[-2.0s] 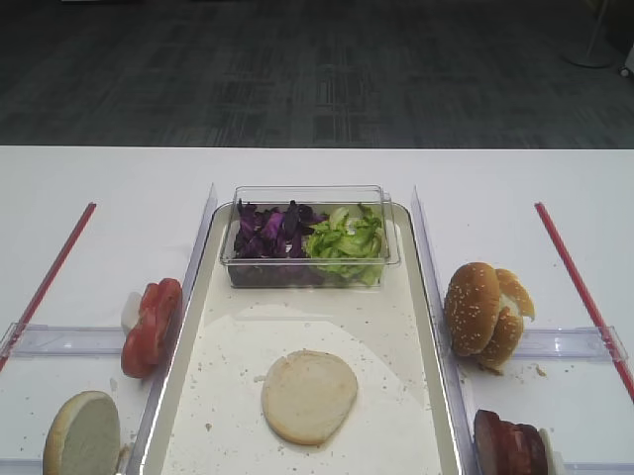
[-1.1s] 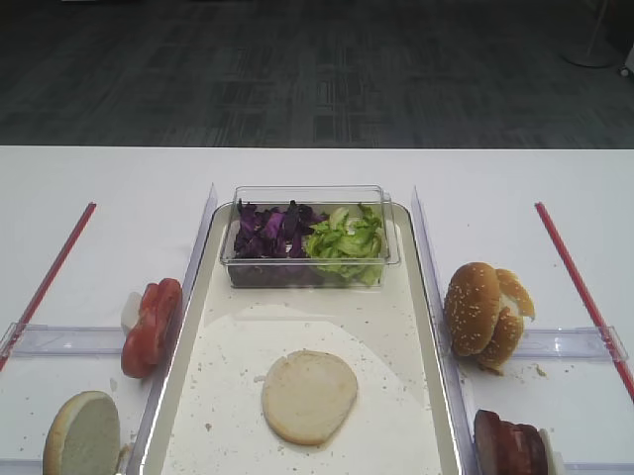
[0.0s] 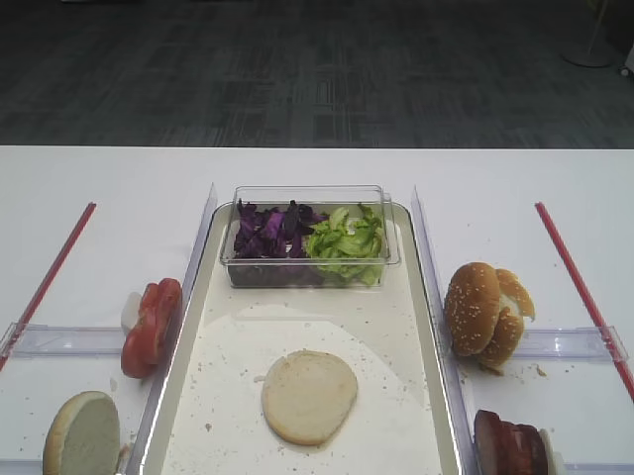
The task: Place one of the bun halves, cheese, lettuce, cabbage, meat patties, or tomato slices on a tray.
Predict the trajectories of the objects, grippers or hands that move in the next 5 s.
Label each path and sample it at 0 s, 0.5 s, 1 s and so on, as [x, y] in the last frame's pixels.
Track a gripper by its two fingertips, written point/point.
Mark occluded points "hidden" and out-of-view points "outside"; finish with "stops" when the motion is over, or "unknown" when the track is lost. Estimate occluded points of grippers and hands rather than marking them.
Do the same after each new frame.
robot's right gripper: outside outside [579, 126]/outside [532, 179]/[593, 182] [525, 200]/[585, 203] [516, 199]/[575, 202] [445, 213]/[500, 207] [386, 229]/[433, 217] [342, 203]/[389, 190] [340, 201]/[385, 187] [327, 209]/[370, 196]

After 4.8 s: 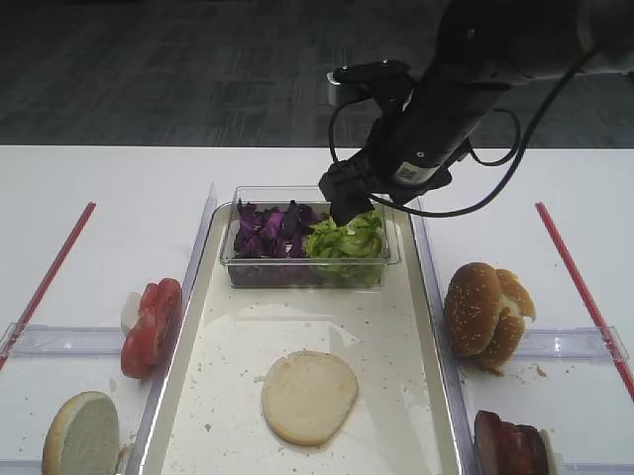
green lettuce leaf: [342, 237] [342, 237] [342, 237] [342, 237] [342, 239] [343, 241] [342, 242] [341, 242] [335, 229] [329, 210] [327, 178]
robot's right gripper: [338, 219]/[382, 204] [319, 209]/[357, 197] [316, 218]/[353, 207] [317, 233]/[353, 223] [319, 243]/[353, 233] [320, 252]/[351, 243] [327, 250]/[345, 245] [333, 248]/[340, 246] [336, 243]/[342, 242] [324, 189]/[331, 188] [317, 160]/[323, 160]

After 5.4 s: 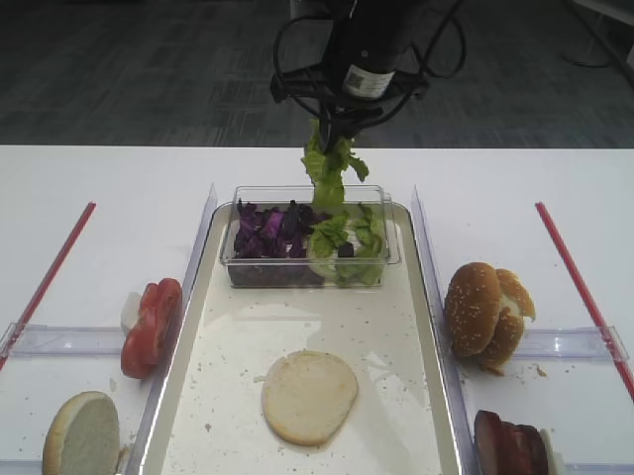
green lettuce leaf: [330, 167] [313, 165] [315, 167] [306, 233] [293, 318] [290, 365] [296, 377] [302, 389] [305, 390] [307, 388] [311, 390]
robot's right gripper: [319, 148]/[326, 147] [304, 143]/[312, 142] [287, 139]/[295, 138] [297, 211]/[306, 209] [257, 317]/[267, 312] [260, 345]/[270, 340] [262, 363]/[271, 357] [268, 387]/[276, 381] [287, 377]/[295, 370] stops

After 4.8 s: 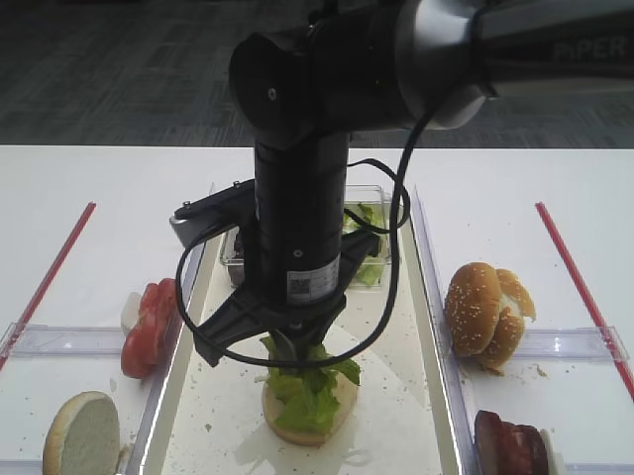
green lettuce leaf: [309, 387] [314, 397] [312, 407] stops
robot's right gripper: [286, 375]/[294, 369] [292, 398]/[300, 391] [287, 402]/[307, 384] [270, 409]/[324, 356] [273, 411]/[327, 356] [222, 329]/[281, 280] [218, 301]/[275, 252] [233, 293]/[286, 243] [318, 231]/[369, 199] [432, 181]/[486, 165] [526, 162]/[586, 154]

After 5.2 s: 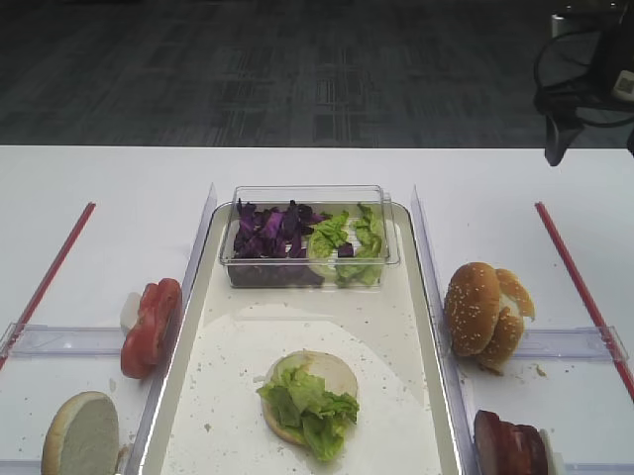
robot's right gripper: [558, 159]/[619, 153] [582, 156]/outside [610, 116]/outside outside outside [607, 226]/outside outside stops

